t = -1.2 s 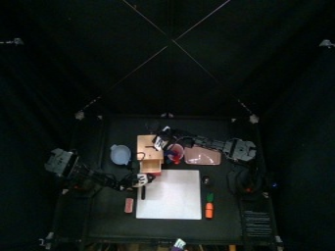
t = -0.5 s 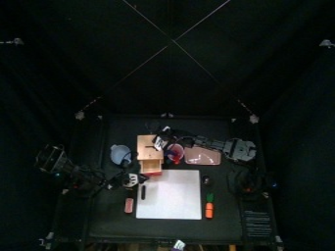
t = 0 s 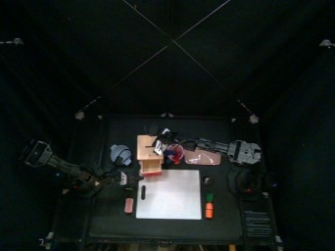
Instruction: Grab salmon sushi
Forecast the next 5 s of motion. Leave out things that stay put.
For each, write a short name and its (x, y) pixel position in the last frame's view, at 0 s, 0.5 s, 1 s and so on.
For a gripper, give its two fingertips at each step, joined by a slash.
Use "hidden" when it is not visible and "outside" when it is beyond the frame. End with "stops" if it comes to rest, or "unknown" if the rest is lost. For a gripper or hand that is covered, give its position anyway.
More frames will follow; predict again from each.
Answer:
robot's left gripper: (139, 177)/(143, 179) (133, 172)/(135, 175) (129, 166)/(132, 169) (128, 165)/(131, 169) (127, 163)/(131, 167) (128, 163)/(131, 167) (127, 171)/(130, 176) (124, 180)/(128, 184) (125, 185)/(130, 187) (125, 187)/(131, 189) (120, 193)/(130, 195)
robot's right gripper: (151, 147)/(151, 147) (147, 170)/(147, 169) (144, 191)/(144, 189) (137, 204)/(135, 192) (134, 213)/(129, 201) (133, 219)/(126, 207) (132, 214)/(126, 201) (139, 199)/(137, 192) (152, 186)/(151, 179) (158, 182)/(158, 175) (162, 179)/(162, 172)

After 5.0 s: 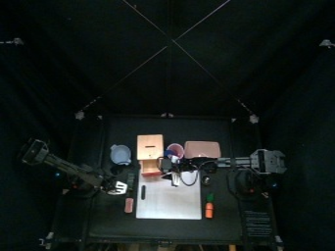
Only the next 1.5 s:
robot's left gripper: (120, 193)/(130, 195) (123, 201)/(133, 203) (125, 204)/(136, 206) (121, 204)/(133, 206)

